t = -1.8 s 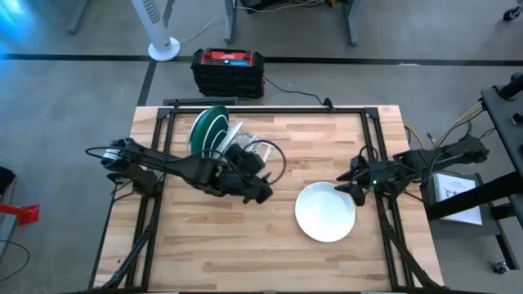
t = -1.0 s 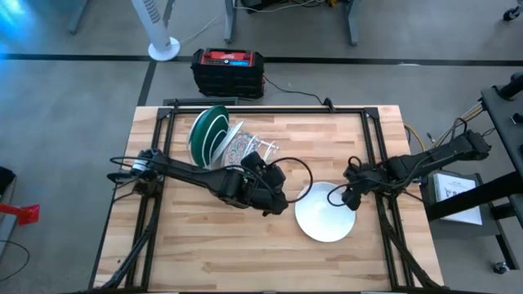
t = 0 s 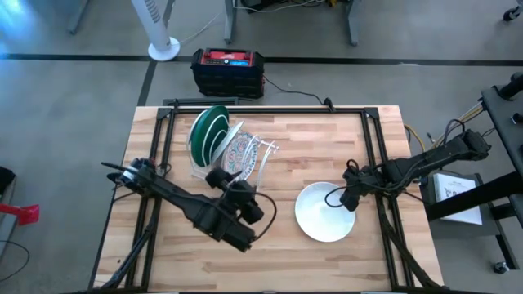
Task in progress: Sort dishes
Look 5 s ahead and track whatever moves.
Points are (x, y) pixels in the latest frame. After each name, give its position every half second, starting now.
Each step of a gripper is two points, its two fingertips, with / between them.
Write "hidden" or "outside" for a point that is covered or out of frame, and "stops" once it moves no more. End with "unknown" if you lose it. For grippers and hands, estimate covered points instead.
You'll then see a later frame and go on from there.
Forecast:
robot's left gripper: (242, 171)/(255, 184) (234, 138)/(248, 150) (228, 117)/(239, 129) (230, 119)/(241, 131) (228, 123)/(237, 132) (232, 126)/(233, 128) (232, 126)/(232, 126) (229, 124)/(230, 125) (224, 121)/(229, 125) (223, 119)/(231, 126) (235, 116)/(243, 123)

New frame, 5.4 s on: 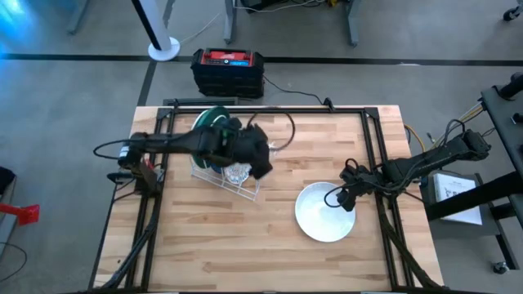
white plate: (325, 212) (325, 212) (325, 212) (325, 212) (323, 214) (319, 216) (314, 211) (311, 210) (310, 211) (309, 208) (306, 204)
robot's left gripper: (255, 138)/(261, 147) (270, 168)/(275, 178) (273, 181)/(278, 191) (275, 184)/(280, 194) (276, 187)/(281, 197) (280, 197)/(284, 208) (284, 206)/(288, 216) (283, 206)/(288, 215) (289, 206)/(293, 215) (290, 204)/(292, 207) (290, 202)/(291, 204)
robot's right gripper: (337, 195)/(342, 188) (337, 195)/(342, 188) (342, 193)/(348, 186) (342, 200)/(347, 194) (341, 196)/(341, 196) (332, 194)/(332, 193) (327, 186)/(327, 186) (325, 187)/(325, 187) (321, 193)/(321, 193) (321, 194)/(321, 192) (323, 193)/(325, 183)

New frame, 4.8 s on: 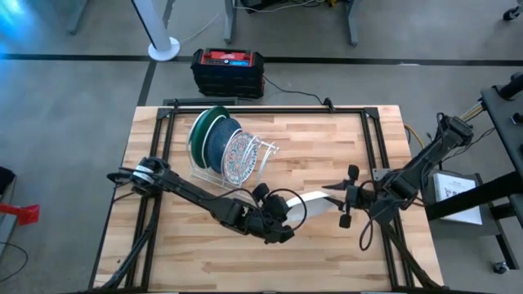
white plate: (307, 207) (303, 199) (293, 185) (279, 162) (272, 156) (264, 149) (259, 147) (258, 150) (257, 154) (257, 159) (257, 162)
robot's left gripper: (290, 203)/(291, 206) (287, 198)/(289, 200) (275, 187)/(277, 190) (259, 164)/(262, 166) (253, 154)/(256, 156) (244, 147)/(247, 148) (243, 149)/(246, 150) (243, 153)/(246, 155) (243, 159)/(246, 161) (242, 164)/(245, 165) (242, 168)/(245, 169)
robot's right gripper: (321, 194)/(322, 187) (327, 189)/(330, 175) (334, 181)/(336, 168) (334, 180)/(337, 167) (334, 178)/(337, 166) stops

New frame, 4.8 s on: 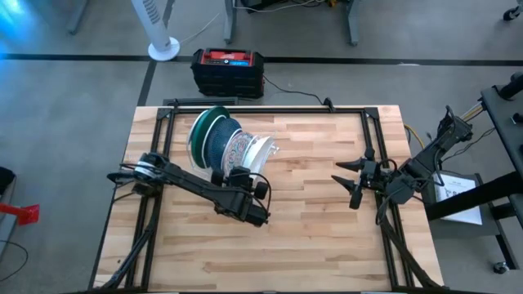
robot's left gripper: (242, 167)/(245, 168) (242, 169)/(245, 170) (242, 170)/(245, 171) (240, 170)/(248, 172) (242, 170)/(252, 173) (238, 172)/(248, 175) (235, 174)/(245, 177) (235, 177)/(245, 181) (240, 178)/(250, 183) (237, 187)/(247, 192) (233, 201)/(242, 208)

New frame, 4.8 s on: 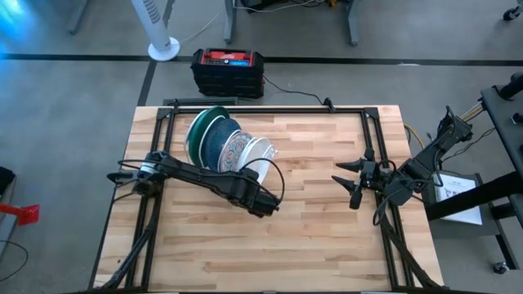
white plate: (254, 166) (254, 166) (254, 166) (254, 167) (254, 167) (255, 165) (257, 160) (258, 155) (259, 152) (259, 150) (260, 148)
patterned plate: (237, 158) (237, 158) (237, 158) (237, 158) (237, 158) (238, 157) (239, 154) (240, 152) (241, 150) stops
white wire dish rack: (231, 161) (231, 161) (231, 161) (231, 161) (231, 161) (232, 160) (232, 157) (233, 155) (233, 153) stops
robot's left gripper: (235, 193)/(245, 198) (235, 188)/(243, 196) (239, 179)/(245, 189) (235, 202)/(235, 203) (240, 192)/(240, 192) (242, 189)/(242, 189) (242, 185)/(242, 185) (244, 183)/(244, 183) (244, 178)/(244, 178) (244, 176)/(244, 176) (243, 168)/(243, 168)
robot's right gripper: (333, 176)/(337, 165) (329, 178)/(332, 168) (306, 183)/(310, 173) (291, 168)/(294, 162) (279, 159)/(279, 159) (271, 149)/(271, 149) (269, 145)/(269, 145) (271, 135)/(271, 135) (272, 127)/(272, 127) (273, 123)/(273, 123) (278, 121)/(278, 121)

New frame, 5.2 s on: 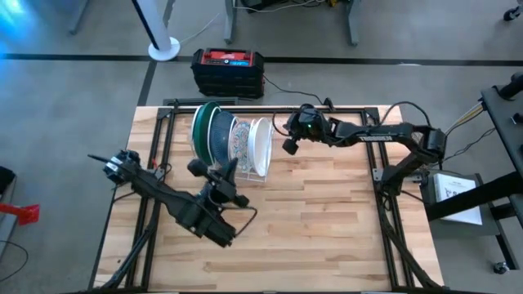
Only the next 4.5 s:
robot's left gripper: (238, 158)/(238, 158) (239, 132)/(239, 132) (259, 137)/(259, 137) (301, 165)/(301, 165) (276, 159)/(276, 159) (270, 174)/(270, 174) (232, 167)/(232, 167) (222, 159)/(222, 159) stops
robot's right gripper: (283, 126)/(283, 126) (272, 150)/(272, 150) (289, 154)/(289, 154) (307, 162)/(307, 162) (318, 160)/(318, 160) (296, 160)/(296, 160) (312, 158)/(312, 158) (320, 159)/(320, 159) (331, 160)/(331, 160) (337, 164)/(337, 164)

